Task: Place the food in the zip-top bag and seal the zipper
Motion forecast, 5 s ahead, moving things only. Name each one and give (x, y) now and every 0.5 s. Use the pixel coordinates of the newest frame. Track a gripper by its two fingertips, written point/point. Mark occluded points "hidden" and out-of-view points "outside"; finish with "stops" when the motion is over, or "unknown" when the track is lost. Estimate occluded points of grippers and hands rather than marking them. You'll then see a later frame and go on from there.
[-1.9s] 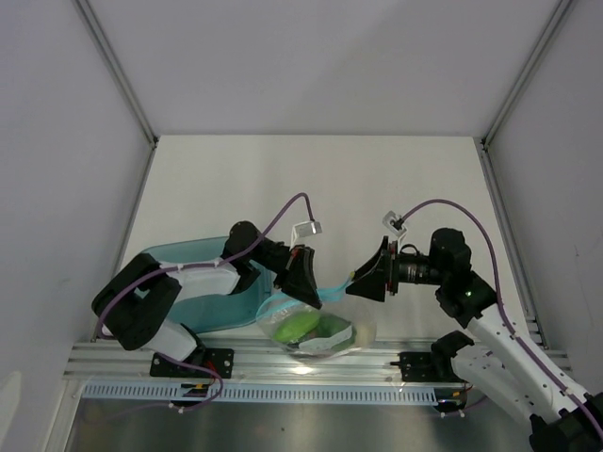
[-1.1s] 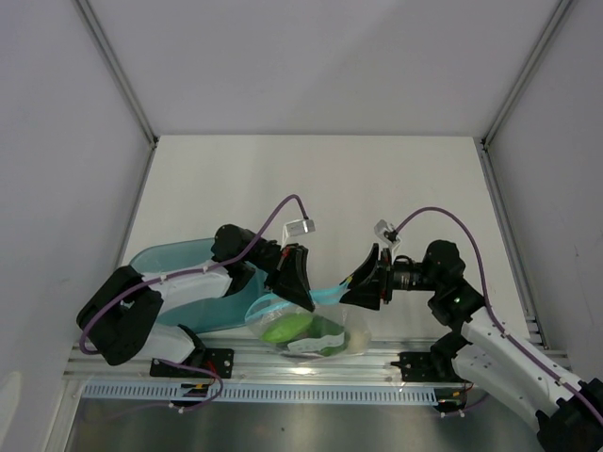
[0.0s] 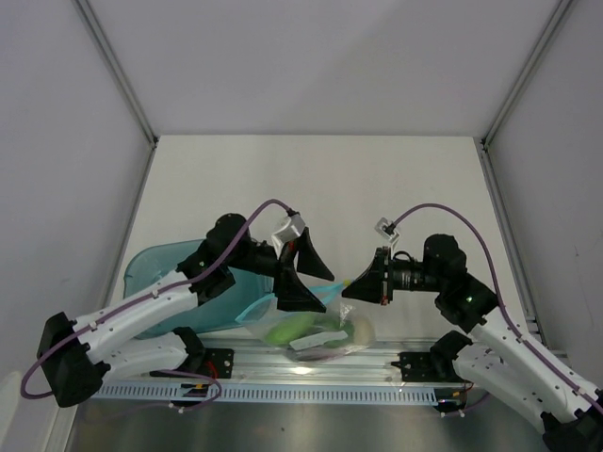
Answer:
clear zip-top bag with blue zipper: (311, 324) (314, 321) (317, 318) (319, 317) (321, 317) (321, 318) (321, 318) (322, 317) (322, 317) (323, 317) (328, 318)
light green vegetable: (290, 329) (293, 326) (297, 324) (300, 323) (302, 322) (303, 322) (302, 323) (302, 322) (302, 321) (304, 321) (308, 322)
dark green pepper: (333, 331) (337, 327) (341, 323) (345, 322) (348, 323) (348, 324) (348, 325) (348, 325) (348, 325) (349, 324) (354, 324)
purple eggplant: (317, 351) (321, 348) (324, 345) (327, 344) (329, 344) (329, 344) (329, 345) (329, 344) (329, 344) (330, 344) (335, 344)
cream-colored egg: (362, 331) (366, 328) (370, 324) (373, 324) (376, 326) (376, 328) (375, 330) (376, 330) (375, 330) (377, 330) (382, 328)
robot's left gripper: (334, 279)/(327, 307) (332, 273)/(337, 301) (332, 288)/(332, 288) (333, 294)/(333, 294) (330, 287)/(330, 296) (329, 262)/(334, 285) (333, 263)/(337, 278) (339, 270)/(343, 288) (343, 275)/(345, 283) (344, 278)/(344, 278) (347, 281)/(347, 281)

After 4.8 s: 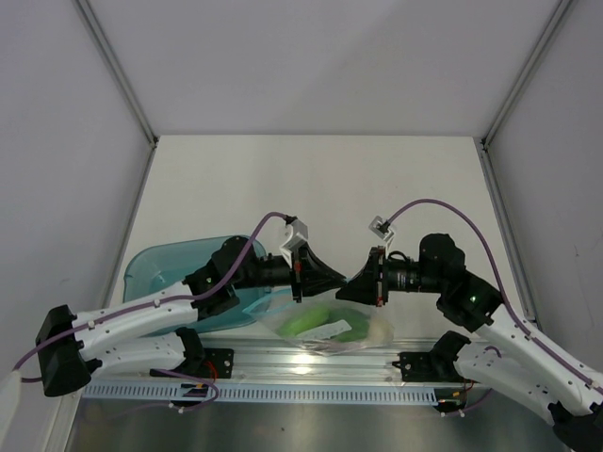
clear zip-top bag with blue zipper: (324, 317) (335, 318) (323, 318) (323, 317) (332, 316) (336, 317) (336, 320) (334, 319) (329, 318) stops
light green vegetable: (304, 321) (316, 323) (303, 324) (304, 322) (315, 322) (318, 322) (316, 322) (313, 322) (308, 323) stops
dark green pepper: (350, 324) (363, 323) (348, 322) (350, 324) (359, 321) (363, 321) (361, 321) (358, 321) (352, 321) stops
purple eggplant: (331, 344) (346, 344) (332, 344) (333, 344) (343, 342) (347, 343) (347, 344) (344, 343) (338, 342) stops
cream-colored egg: (378, 330) (391, 326) (377, 326) (378, 328) (388, 324) (391, 324) (391, 326) (387, 325) (380, 324) stops
robot's left gripper: (347, 282)/(347, 282) (339, 277)/(339, 277) (340, 284)/(340, 284) (341, 282)/(341, 282) (339, 280)/(339, 280) (334, 286)/(334, 286) (332, 292)/(332, 292) (331, 291)/(331, 291) (326, 288)/(326, 288) (319, 296)/(319, 296) (319, 298)/(319, 298)
robot's right gripper: (336, 293)/(336, 293) (336, 290)/(336, 290) (334, 291)/(336, 287) (337, 287)/(337, 287) (346, 275)/(346, 275) (344, 283)/(344, 282) (332, 293)/(333, 291) (337, 285)/(337, 285) (347, 275)/(347, 275) (346, 275)/(353, 261) (330, 288)/(335, 275)

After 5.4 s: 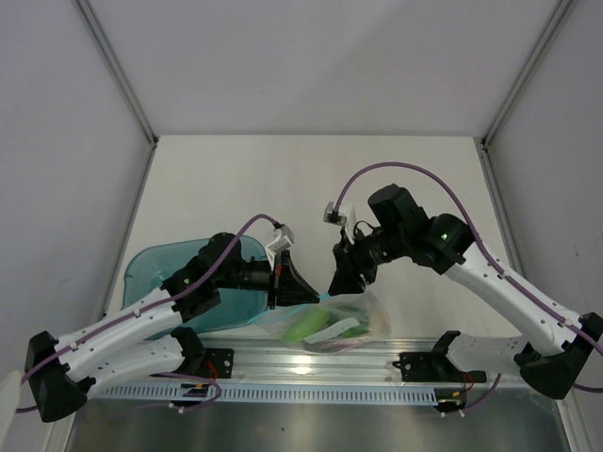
clear zip-top bag with blue zipper: (326, 320) (325, 320) (324, 320) (325, 318) (329, 308) (328, 311) (325, 312) (324, 316) (331, 314) (336, 313) (338, 314)
light green vegetable: (306, 326) (305, 325) (304, 325) (305, 323) (307, 314) (306, 316) (303, 318) (302, 317) (303, 311) (307, 308) (310, 308)
purple eggplant: (334, 343) (334, 343) (333, 343) (333, 341) (325, 331) (321, 333) stops
cream-colored egg: (377, 325) (376, 326) (375, 327) (377, 325) (370, 313) (365, 314) (363, 317) (365, 323) (361, 330) (364, 334) (367, 335)
robot's left gripper: (319, 298)/(319, 298) (319, 298)/(319, 298) (319, 299)/(319, 299) (319, 295)/(319, 295) (317, 292)/(317, 292) (316, 294)/(316, 294) (315, 296)/(315, 296) (314, 296)/(314, 296) (307, 287)/(307, 287) (294, 282)/(294, 282) (286, 283)/(286, 283)
robot's right gripper: (329, 292)/(333, 281) (326, 297)/(328, 290) (327, 297)/(327, 297) (333, 288)/(333, 288) (345, 277)/(345, 277) (335, 277)/(343, 264) (319, 297)/(323, 286) (325, 297)/(325, 296) (333, 288)/(333, 288) (345, 292)/(345, 292) (348, 290)/(348, 290)

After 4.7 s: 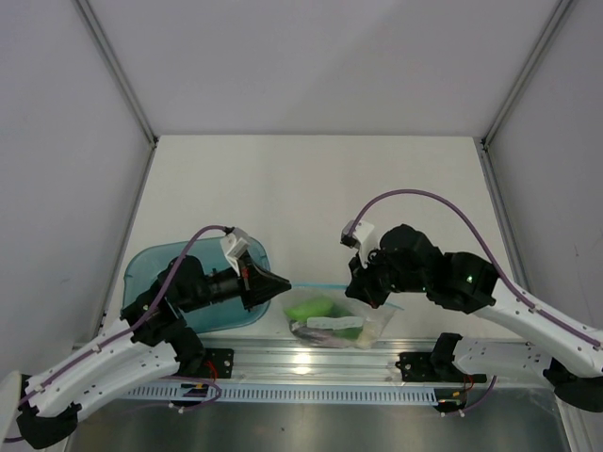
clear zip-top bag with blue zipper: (338, 314) (338, 314) (337, 317) (328, 306) (325, 273) (334, 250) (337, 245) (344, 232) (352, 219) (355, 210) (355, 212)
light green vegetable: (309, 309) (310, 308) (310, 312) (302, 299) (304, 263) (317, 237) (319, 233) (328, 222) (336, 209) (350, 197) (351, 201)
dark green pepper: (346, 323) (346, 322) (347, 325) (337, 319) (334, 290) (345, 265) (341, 264) (347, 253) (358, 237) (365, 225) (364, 223)
purple eggplant: (318, 334) (318, 333) (322, 337) (312, 328) (311, 294) (327, 269) (322, 269) (325, 259) (331, 244) (333, 224) (334, 222)
cream-colored egg: (367, 335) (367, 335) (369, 336) (357, 334) (350, 312) (359, 288) (351, 289) (352, 278) (358, 264) (363, 250) (363, 246)
robot's left gripper: (290, 282)/(290, 282) (284, 283)/(284, 283) (270, 266)/(289, 287) (249, 257)/(265, 281) (264, 246)/(281, 270) (316, 220)/(334, 243) (318, 212)/(331, 242) (306, 203)/(326, 232) (306, 199)/(330, 225) (305, 202)/(331, 223) (299, 206)/(327, 222)
robot's right gripper: (347, 292)/(347, 292) (347, 289)/(347, 289) (344, 301)/(344, 301) (339, 294)/(339, 294) (330, 253)/(330, 253) (339, 232)/(339, 232) (341, 220)/(341, 220) (365, 202)/(365, 202) (371, 192)/(371, 192) (377, 191)/(377, 191) (373, 193)/(380, 194)

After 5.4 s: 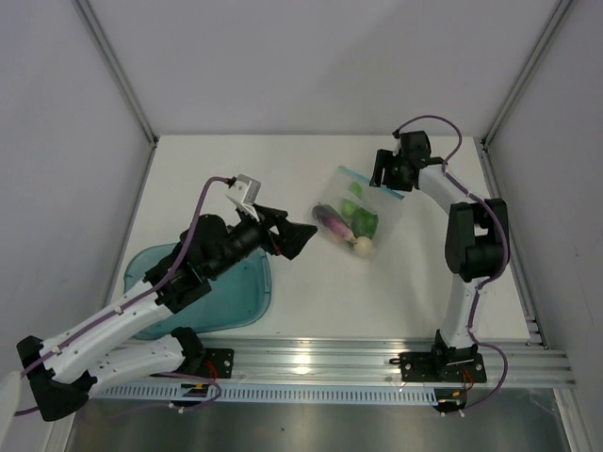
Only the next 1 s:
robot's left gripper: (288, 213)/(315, 226) (279, 223)/(307, 233) (282, 257)/(305, 265)
robot's right gripper: (371, 185)/(390, 188) (368, 195)/(399, 197) (368, 254)/(400, 257)

